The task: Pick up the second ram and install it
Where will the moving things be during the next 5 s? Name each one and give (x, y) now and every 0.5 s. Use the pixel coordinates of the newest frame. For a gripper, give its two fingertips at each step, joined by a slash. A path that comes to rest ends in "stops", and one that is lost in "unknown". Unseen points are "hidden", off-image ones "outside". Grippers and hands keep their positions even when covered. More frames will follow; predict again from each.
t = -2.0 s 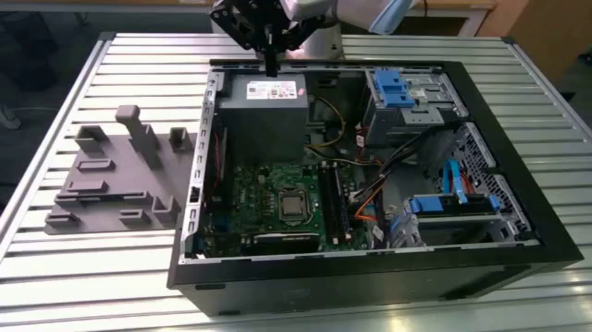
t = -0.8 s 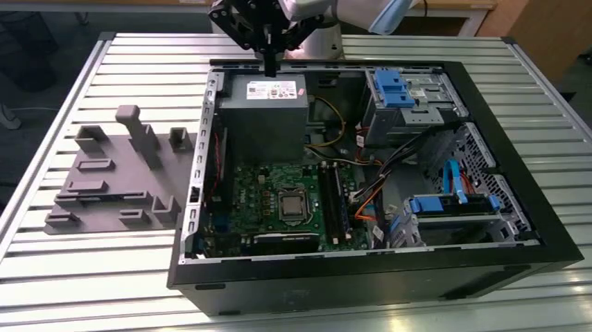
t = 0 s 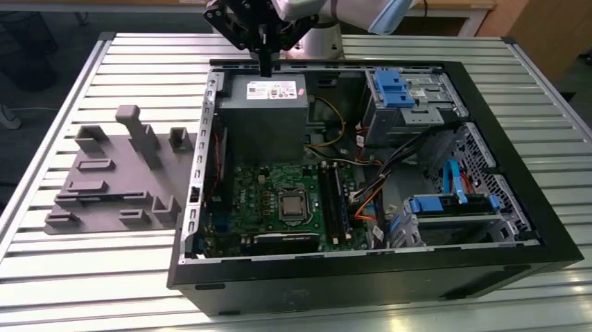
gripper: (269, 81)/(268, 81) (264, 81)/(264, 81) (258, 81)/(257, 81) (250, 81)/(250, 81) (242, 81)/(242, 81) (236, 81)/(235, 81) (230, 81)/(229, 81) (223, 81)/(222, 81) (216, 81)/(216, 81) (209, 81)/(209, 81) (203, 81)/(202, 81)

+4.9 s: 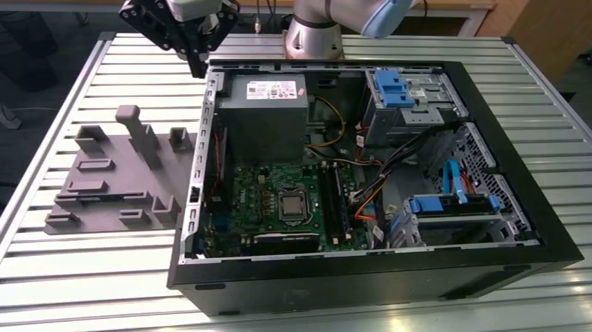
gripper: (204, 81)/(204, 81) (198, 81)/(197, 81) (192, 81)/(191, 81) (185, 81)/(185, 81) (179, 81)/(178, 81) (172, 81)/(172, 81) (166, 82)/(166, 82) (160, 82)/(160, 82) (153, 82)/(153, 82) (146, 84)/(145, 84) (134, 88)/(134, 88)

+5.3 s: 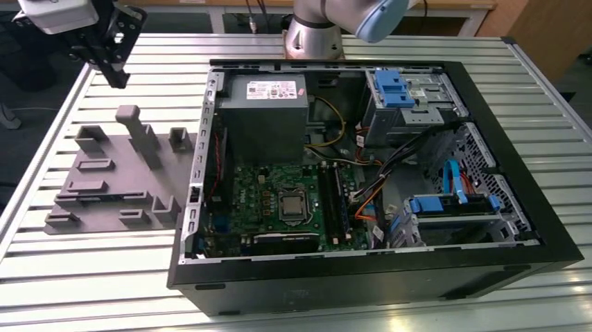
gripper: (127, 90)/(126, 90) (114, 93)/(113, 93) (95, 94)/(95, 94) (76, 95)/(76, 95) (57, 96)/(56, 96) (50, 96)/(50, 96) stops

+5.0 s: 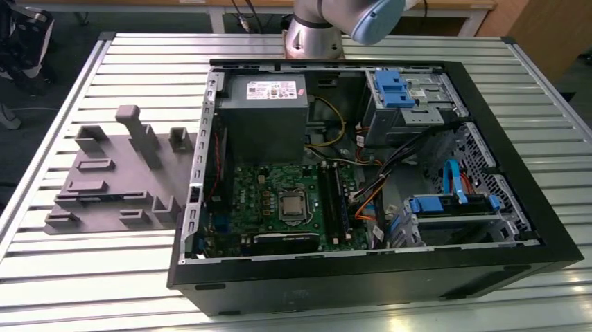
gripper: (47, 96)/(47, 96) (45, 96)/(45, 96) (43, 96)/(43, 96) (41, 96)/(41, 96) (40, 96)/(39, 96) (38, 97)/(38, 97) (36, 97)/(36, 97) (34, 97)/(33, 97) (32, 97)/(31, 97) (29, 97)/(29, 97) (27, 97)/(26, 97)

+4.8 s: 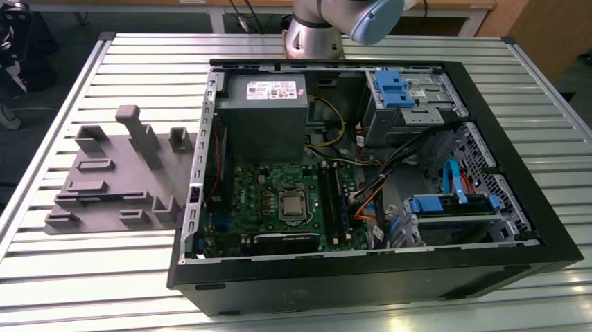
gripper: (28, 97)/(27, 97) (25, 97)/(25, 97) (23, 97)/(23, 97) (21, 97)/(20, 97) (19, 97)/(19, 97) (17, 97)/(17, 98) (16, 98)/(15, 98) stops

